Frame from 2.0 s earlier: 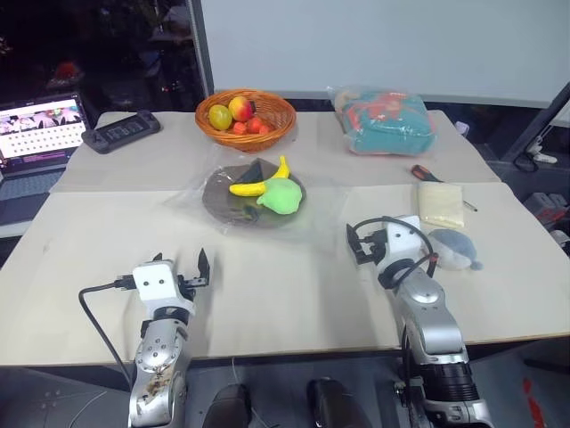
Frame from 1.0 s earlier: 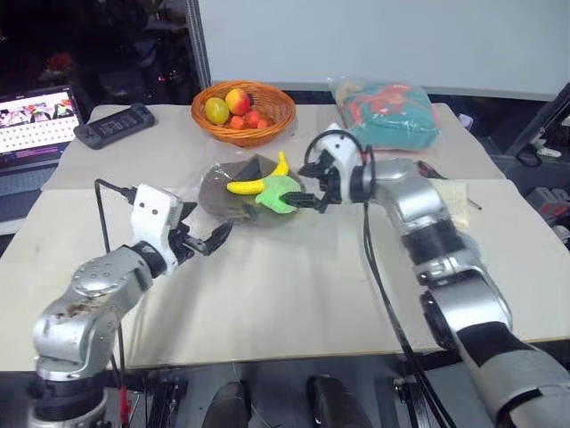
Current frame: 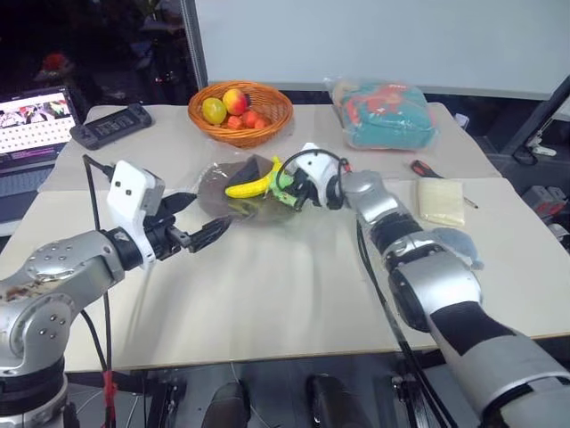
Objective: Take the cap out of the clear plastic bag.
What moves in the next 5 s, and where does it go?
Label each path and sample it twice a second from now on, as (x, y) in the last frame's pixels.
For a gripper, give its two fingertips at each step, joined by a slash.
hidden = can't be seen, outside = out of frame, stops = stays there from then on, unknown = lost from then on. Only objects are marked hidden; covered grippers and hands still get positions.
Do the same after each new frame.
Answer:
green plush toy: (287, 187) (421, 175) (410, 194) (406, 194) (408, 193) (413, 193) (409, 193) (415, 193) stops
left gripper: (197, 195)/(232, 218) (214, 210)/(247, 235) (215, 214)/(248, 239) (212, 210)/(245, 234) (185, 207)/(223, 223) (167, 192)/(208, 205) (184, 173)/(218, 183) (223, 166)/(233, 178) (234, 175)/(249, 185) (234, 178)/(247, 189) (238, 184)/(250, 190)
right gripper: (280, 198)/(287, 175) (409, 185)/(414, 162) (403, 202)/(409, 180) (309, 166)/(324, 131) (252, 193)/(256, 171) (256, 176)/(276, 156) (297, 197)/(316, 181) (279, 212)/(302, 194) (285, 212)/(310, 195) (295, 211)/(323, 192) (300, 210)/(328, 192)

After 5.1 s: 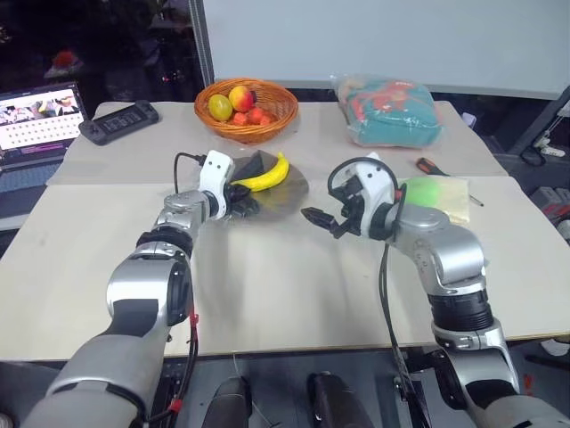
yellow banana: (263, 178) (255, 178) (268, 180) (269, 179) (273, 188) (305, 219) (307, 226) (308, 226) (309, 227) (312, 226) (291, 201)
brown cap: (256, 186) (248, 185) (261, 187) (262, 186) (272, 187) (301, 222) (308, 229) (310, 229) (313, 229) (318, 229) (318, 230)
clear plastic bag: (262, 189) (255, 187) (267, 190) (269, 189) (281, 191) (315, 224) (322, 232) (323, 232) (325, 232) (330, 232) (330, 232)
left gripper: (239, 185)/(250, 190) (230, 157)/(254, 184) (219, 185)/(224, 225) (254, 196)/(255, 214) (254, 204)/(250, 219) (308, 228)/(305, 243) (312, 239)/(311, 285) (289, 210)/(305, 243) (274, 186)/(293, 206) (288, 214)/(302, 236) (271, 209)/(282, 221)
right gripper: (300, 210)/(329, 192) (290, 204)/(318, 186) (283, 207)/(311, 189) (293, 193)/(323, 175) (302, 192)/(331, 173) (302, 185)/(331, 164) (301, 177)/(331, 156) (324, 201)/(349, 173) (351, 230)/(370, 195) (366, 245)/(385, 208) (364, 237)/(383, 199)

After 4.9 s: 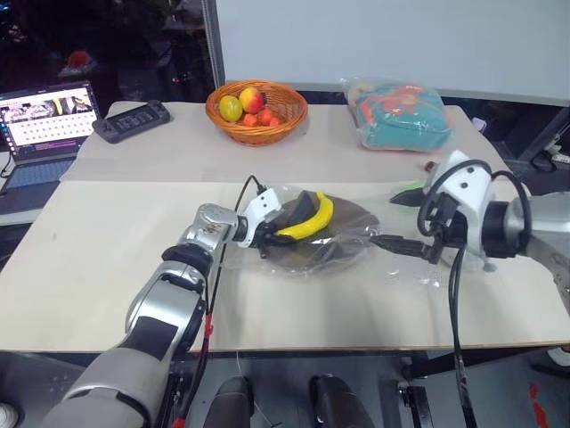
green plush toy: (424, 198) hidden hidden hidden (420, 195) (418, 195) (415, 195) (411, 193) (410, 192) hidden hidden
yellow banana: (309, 223) (218, 113) (102, 198) (81, 211) (76, 216) (73, 216) (72, 218) (65, 221) (62, 224) (62, 223) (57, 223)
brown cap: (320, 230) (311, 228) (314, 227) (314, 226) (305, 226) (305, 226) (300, 222) (266, 219) (240, 219) (248, 207) (252, 198)
clear plastic bag: (331, 233) (324, 230) (326, 229) (327, 228) (319, 228) (313, 227) (310, 224) (279, 223) (250, 215) (255, 200) (255, 188)
left gripper: (287, 226)/(297, 240) (210, 139)/(222, 147) (114, 206)/(129, 212) (133, 197)/(168, 202) (200, 196)/(231, 207) (201, 198)/(230, 210) (195, 226)/(214, 259) (193, 235)/(208, 278) (194, 243)/(205, 292) (204, 236)/(213, 285) (213, 225)/(221, 272)
right gripper: (369, 239)/(389, 201) (343, 230)/(361, 193) (321, 229)/(335, 190) (330, 230)/(341, 189) (322, 271)/(326, 226) (309, 254)/(312, 232) (303, 237)/(305, 226) (279, 233)/(281, 223) (265, 227)/(266, 219) (280, 204)/(281, 199) (320, 174)/(323, 165)

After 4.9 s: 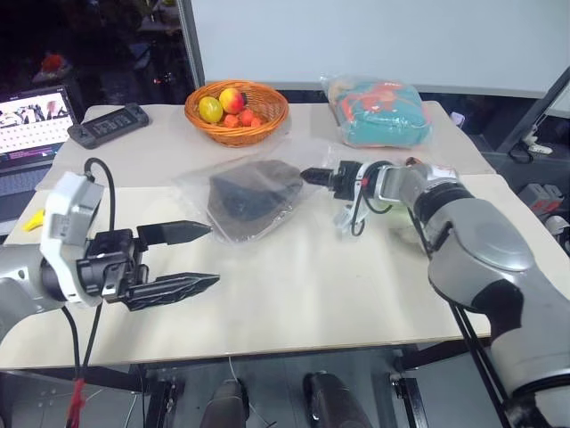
green plush toy: hidden (401, 193) (404, 193) (409, 193) (407, 193) (407, 193) (407, 193) (409, 193) stops
brown cap: (253, 199) (250, 194) (255, 195) (257, 195) (256, 195) (257, 194) (257, 194) (260, 191) (266, 185) (275, 177) (282, 176)
clear plastic bag: (256, 189) (252, 185) (259, 187) (263, 185) (260, 185) (262, 185) (261, 183) (265, 180) (272, 173) (280, 162) (290, 158)
left gripper: (213, 228)/(220, 277) (199, 209)/(214, 247) (141, 191)/(167, 214) (117, 213)/(146, 234) (121, 204)/(151, 225) (141, 201)/(167, 223) (143, 202)/(168, 225) (139, 206)/(164, 228) (141, 204)/(166, 226) (168, 197)/(193, 212) (188, 197)/(216, 200)
right gripper: (300, 176)/(302, 172) (353, 171)/(361, 139) (239, 187)/(257, 138) (179, 232)/(203, 198) (203, 210)/(201, 166) (232, 202)/(236, 188) (224, 213)/(231, 203) (214, 226)/(224, 209) (231, 208)/(237, 200) (246, 192)/(250, 187) (255, 180)/(259, 175)

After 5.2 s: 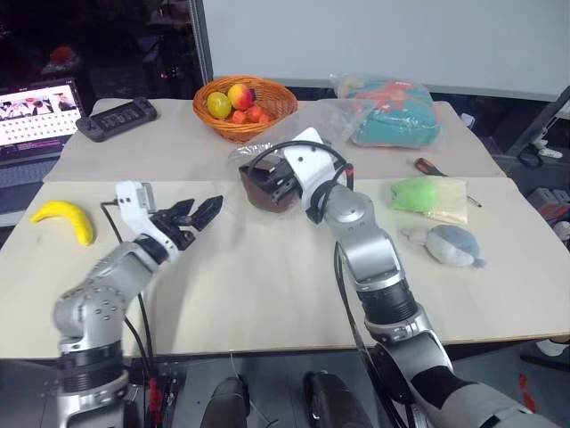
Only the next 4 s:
brown cap: (284, 177) (284, 177) (286, 176) (284, 174) (269, 178) (235, 202) (197, 221) (175, 197) (152, 172)
left gripper: (194, 199)/(223, 196) (238, 181)/(255, 178) (254, 179)/(267, 176) (273, 182)/(283, 179) (257, 185)/(263, 187) (212, 217)/(217, 220) (161, 241)/(165, 244) (148, 217)/(152, 220) (135, 193)/(138, 196)
right gripper: (258, 175)/(262, 170) (258, 173)/(261, 168) (259, 172)/(263, 167) (259, 173)/(263, 169) (261, 187)/(265, 182) (258, 198)/(262, 193) (265, 205)/(268, 201) stops

